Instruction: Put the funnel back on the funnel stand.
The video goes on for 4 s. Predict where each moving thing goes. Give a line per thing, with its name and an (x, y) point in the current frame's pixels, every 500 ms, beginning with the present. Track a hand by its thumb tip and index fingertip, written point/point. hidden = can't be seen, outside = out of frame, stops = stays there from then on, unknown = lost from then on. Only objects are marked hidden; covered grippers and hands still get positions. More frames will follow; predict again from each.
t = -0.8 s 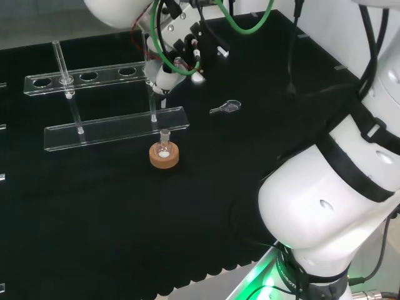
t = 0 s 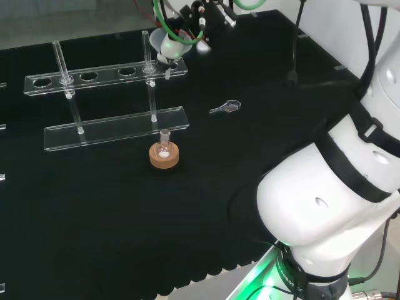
translucent plastic funnel: (166, 46) (169, 36) (171, 25) (173, 29) (174, 34) (173, 40) (171, 47) (171, 51) (169, 58)
robot hand: (162, 67)/(168, 48) (162, 53)/(170, 37) (162, 40)/(172, 25) (163, 43)/(173, 28) (164, 47)/(174, 31) (164, 54)/(173, 38) (163, 62)/(172, 44) (163, 64)/(173, 47) (163, 63)/(175, 47)

